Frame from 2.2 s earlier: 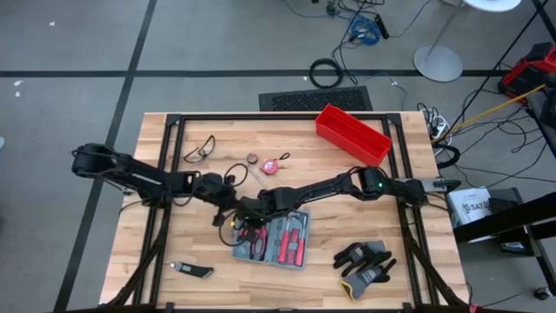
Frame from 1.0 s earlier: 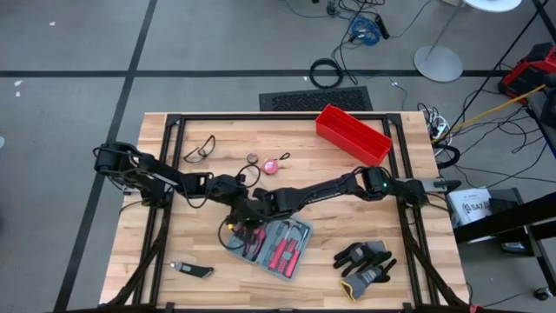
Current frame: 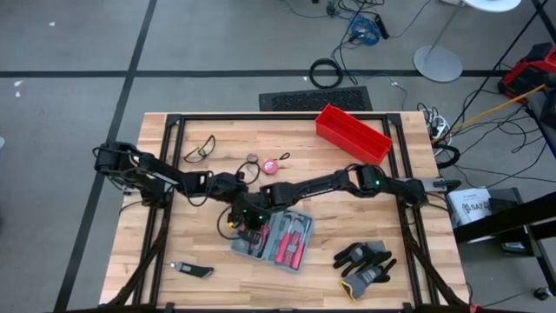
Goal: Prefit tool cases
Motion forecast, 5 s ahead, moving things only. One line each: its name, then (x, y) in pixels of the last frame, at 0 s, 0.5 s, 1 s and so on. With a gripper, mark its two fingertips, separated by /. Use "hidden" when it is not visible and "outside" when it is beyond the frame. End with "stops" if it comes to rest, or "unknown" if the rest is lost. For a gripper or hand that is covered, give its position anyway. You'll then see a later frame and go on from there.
grey open tool case: (273, 237) (272, 235) (271, 233) (271, 232) (271, 232) (271, 232) (274, 220) (277, 208) stops
pink-handled pliers: (260, 236) (259, 234) (258, 232) (258, 232) (259, 231) (259, 231) (264, 222) (268, 213) stops
robot's left gripper: (253, 206)/(253, 206) (253, 206)/(253, 206) (254, 204)/(254, 204) (254, 189)/(254, 189) (243, 172)/(243, 172) (239, 169)/(239, 169) (237, 173)/(237, 173) (250, 160)/(250, 160) (252, 162)/(252, 162) (242, 170)/(242, 170) (247, 191)/(247, 191)
robot's right gripper: (250, 226)/(250, 226) (248, 225)/(248, 225) (246, 221)/(246, 221) (259, 218)/(259, 218) (284, 232)/(284, 232) (272, 271)/(272, 271) (295, 244)/(295, 244) (290, 222)/(290, 222) (279, 187)/(279, 187) (276, 182)/(276, 182) (277, 180)/(276, 178)

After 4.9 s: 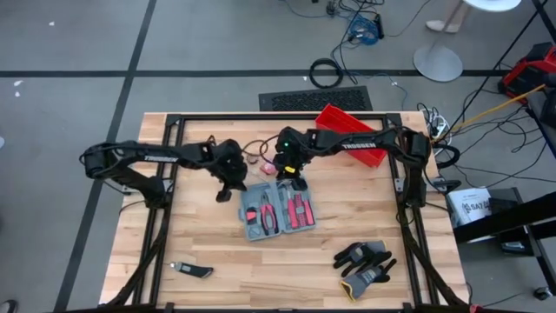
robot's left gripper: (245, 190)/(245, 190) (249, 197)/(249, 197) (255, 209)/(255, 209) (255, 217)/(255, 217) (255, 217)/(255, 217) (253, 216)/(253, 216) (255, 217)/(255, 217) (261, 204)/(261, 204) (255, 161)/(255, 161) (249, 141)/(250, 145) (250, 156)/(250, 159)
robot's right gripper: (277, 180)/(276, 179) (269, 200)/(265, 193) (270, 201)/(268, 198) (269, 196)/(269, 196) (267, 195)/(267, 195) (268, 196)/(268, 196) (269, 198)/(269, 198) (269, 196)/(269, 196) (276, 162)/(276, 161) (276, 152)/(278, 144) (273, 155)/(276, 146)

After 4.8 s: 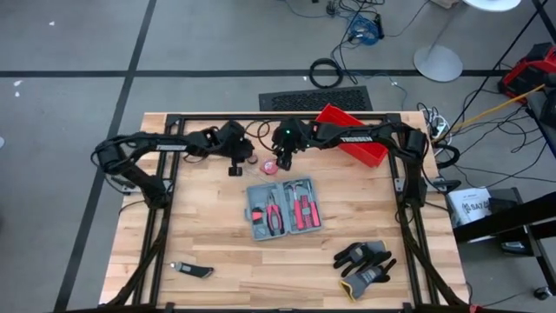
small black tape roll: (252, 158) (252, 160) (252, 163) hidden (255, 196) (259, 226) (260, 229) stops
robot's left gripper: (250, 152)/(250, 155) (251, 160)/(251, 163) (251, 164)/(251, 167) (252, 165)/(252, 165) (252, 209)/(251, 209) (259, 232)/(259, 233) (263, 232)/(262, 235) (261, 235)/(260, 238) (262, 229)/(261, 233) (257, 211)/(257, 215) (256, 215)/(256, 219)
robot's right gripper: (272, 153)/(275, 144) (273, 155)/(276, 146) (273, 155)/(275, 146) (273, 155)/(276, 146) (289, 171)/(291, 162) (279, 192)/(279, 182) (279, 192)/(279, 182) (279, 193)/(279, 183) (278, 201)/(277, 192) (267, 223)/(267, 223) (262, 231)/(262, 231)

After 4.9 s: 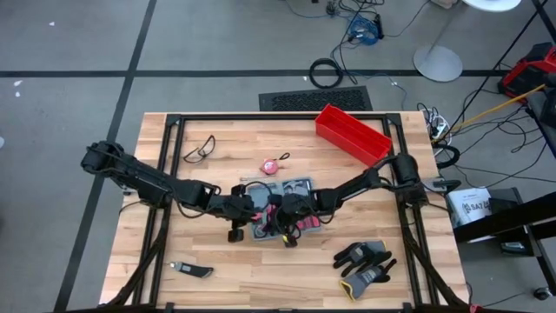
robot's left gripper: (256, 215)/(256, 219) (256, 214)/(256, 218) (256, 214)/(256, 218) (256, 216)/(256, 220) (256, 215)/(256, 219) (256, 217)/(256, 221) (256, 217)/(256, 221) (257, 196)/(258, 200) (252, 158)/(252, 162) (245, 172)/(245, 175) (243, 178)/(243, 182)
robot's right gripper: (262, 232)/(262, 232) (264, 227)/(264, 227) (260, 232)/(260, 232) (261, 233)/(261, 233) (258, 235)/(258, 235) (255, 236)/(255, 236) (258, 235)/(258, 235) (268, 208)/(268, 208) (299, 152)/(299, 152) (297, 155)/(298, 150) (296, 160)/(297, 154)

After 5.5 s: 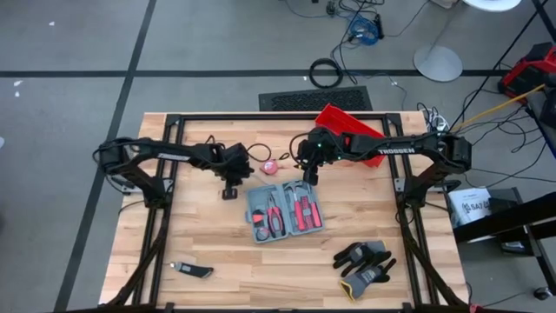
clear tester screwdriver: (257, 177) (257, 173) (257, 170) (252, 169) (270, 171) (276, 181) (275, 178) (273, 174) (269, 169) (275, 177) (286, 211)
robot's left gripper: (243, 182)/(243, 183) (245, 163)/(245, 168) (248, 170)/(247, 174) (241, 174)/(241, 175) (268, 168)/(268, 168) (277, 180)/(277, 180) (275, 176)/(275, 176) (273, 174)/(273, 174) (258, 153)/(258, 153) (239, 134)/(239, 134) (238, 145)/(238, 145)
robot's right gripper: (294, 166)/(295, 159) (292, 164)/(293, 157) (291, 164)/(293, 157) (292, 163)/(293, 156) (298, 163)/(299, 156) (306, 164)/(307, 157) (286, 171)/(286, 163) (283, 175)/(281, 168) (283, 173)/(283, 172) (285, 177)/(286, 176) (286, 200)/(287, 199)

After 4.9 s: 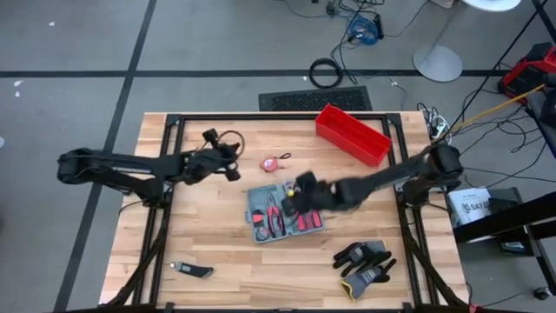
robot's left gripper: (240, 143)/(240, 143) (231, 153)/(231, 153) (231, 157)/(231, 157) (232, 157)/(232, 157) (232, 157)/(232, 157) (231, 155)/(231, 155) (234, 162)/(234, 162) (234, 162)/(234, 162) (237, 156)/(237, 156) (248, 143)/(250, 147) (254, 132)/(255, 136)
robot's right gripper: (289, 193)/(290, 192) (284, 211)/(285, 211) (291, 216)/(292, 216) (293, 216)/(295, 215) (292, 219)/(293, 218) (287, 219)/(296, 215) (293, 202)/(293, 201) (295, 174)/(295, 174) (277, 136)/(277, 136) (290, 150)/(291, 145) (291, 156)/(294, 151)

